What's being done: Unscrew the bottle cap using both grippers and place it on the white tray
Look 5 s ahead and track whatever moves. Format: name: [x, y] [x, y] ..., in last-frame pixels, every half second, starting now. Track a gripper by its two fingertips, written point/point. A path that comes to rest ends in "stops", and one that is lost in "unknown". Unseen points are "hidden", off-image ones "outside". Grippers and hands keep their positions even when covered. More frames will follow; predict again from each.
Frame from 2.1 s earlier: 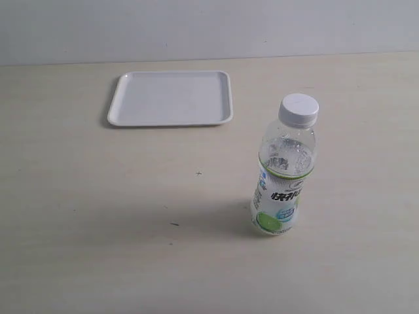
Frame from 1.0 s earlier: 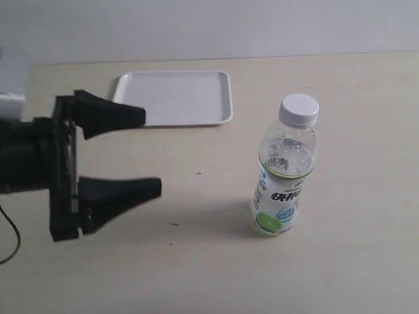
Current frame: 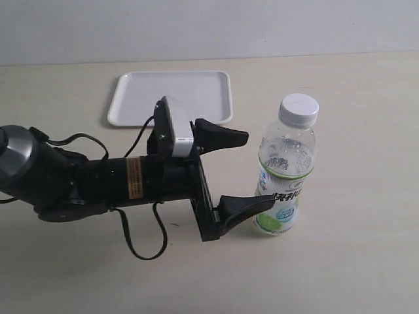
clear plastic bottle with lime label: [283, 177] [283, 177] [283, 177] [286, 182] [290, 166] [246, 157] [239, 164] [239, 168] stops
white bottle cap: [299, 110] [299, 110] [299, 110] [302, 114] [312, 99] [263, 89] [257, 97] [259, 104] stops
robot's left gripper: [252, 138]/[277, 199] [274, 149]/[301, 201] [301, 153]/[329, 211] [305, 161]/[323, 196] [307, 146]/[325, 183] [261, 137]/[276, 169] [255, 145]/[268, 179] [256, 150]/[268, 184] stops
robot's right gripper: outside outside outside outside outside outside outside outside outside [335, 47]/[335, 47] [245, 85]/[271, 78]

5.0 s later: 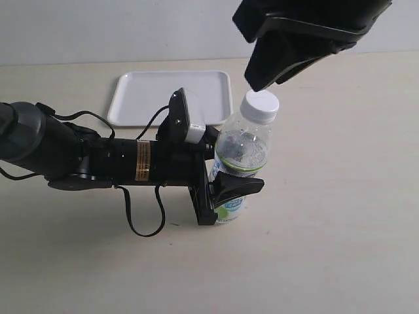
white bottle cap: [259, 106] [260, 106] [260, 107] [261, 107] [262, 109] [262, 109] [259, 109] [255, 107] [249, 103] stops
robot's right gripper: [245, 85]/[271, 78] [233, 115]/[275, 100] [235, 117]/[276, 102] [233, 116]/[270, 103] [239, 115]/[269, 106] [239, 116]/[269, 106] [240, 117]/[266, 103] [242, 123]/[253, 98] [248, 122]/[237, 90] [253, 121]/[234, 89] [254, 122]/[230, 81]

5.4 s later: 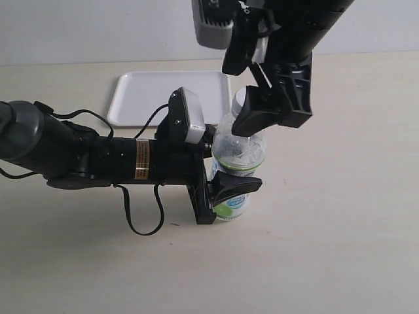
robot's right gripper: [236, 131]/[228, 75] [209, 118]/[258, 99] [215, 124]/[267, 109] [225, 119]/[263, 108] [221, 108]/[256, 99] [225, 109]/[261, 98] [227, 110]/[257, 101] [236, 120]/[251, 97] [243, 126]/[242, 96] [248, 127]/[236, 95] [257, 127]/[231, 97]

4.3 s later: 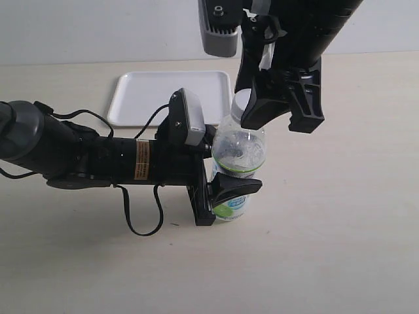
white bottle cap: [250, 105] [251, 105] [252, 104] [253, 102] [255, 100] [256, 99] [255, 102] stops
robot's right gripper: [245, 127]/[239, 95] [253, 128]/[233, 96] [260, 125]/[229, 98] [262, 123]/[228, 100] [264, 119]/[229, 95] [266, 117]/[231, 94] [264, 129]/[203, 79] [236, 131]/[198, 57] [201, 105]/[239, 61] [221, 108]/[285, 89] [229, 109]/[287, 90]

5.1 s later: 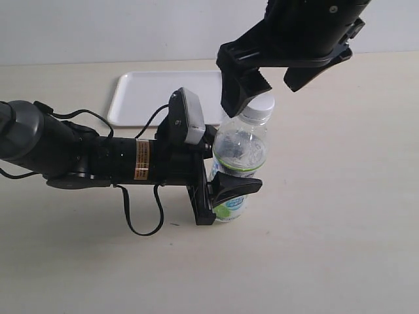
clear plastic bottle with lime label: [238, 167] [238, 167] [238, 167] [238, 167] [238, 167] [238, 167] [238, 167] [238, 167] [239, 166] [235, 164] [226, 158]
robot's right gripper: [226, 109]/[284, 89] [232, 105]/[272, 90] [226, 107]/[263, 92] [234, 109]/[262, 97] [235, 110]/[261, 96] [246, 120]/[252, 92] [260, 122]/[243, 89] [270, 118]/[240, 90] [272, 115]/[237, 93] [280, 101]/[244, 76] [255, 7]/outside

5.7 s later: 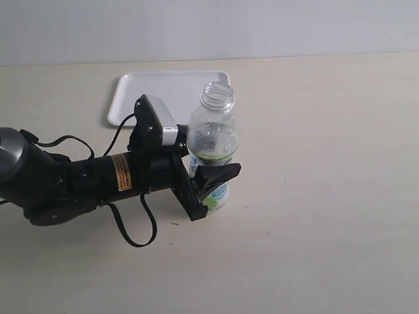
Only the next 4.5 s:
clear plastic bottle with lime label: [212, 149] [200, 143] [191, 140] [190, 142] [190, 142] [189, 142] [188, 142] stops
white bottle cap: hidden hidden [228, 46] [216, 80] [214, 95] [213, 101] stops
robot's left gripper: [224, 138]/[244, 167] [211, 132]/[232, 160] [201, 130]/[224, 156] [201, 132]/[223, 157] [200, 131]/[223, 157] [200, 131]/[223, 157] [200, 132]/[223, 158] [199, 132]/[222, 156] [193, 126]/[228, 163] [181, 130]/[217, 168]
robot's right gripper: outside [222, 8]/outside [217, 64]/[228, 51] [210, 87]/[220, 73] [202, 98]/[212, 85] [202, 101]/[213, 88] [199, 106]/[217, 83] [212, 101]/[231, 78] [212, 101]/[231, 79] [211, 88]/[230, 66]

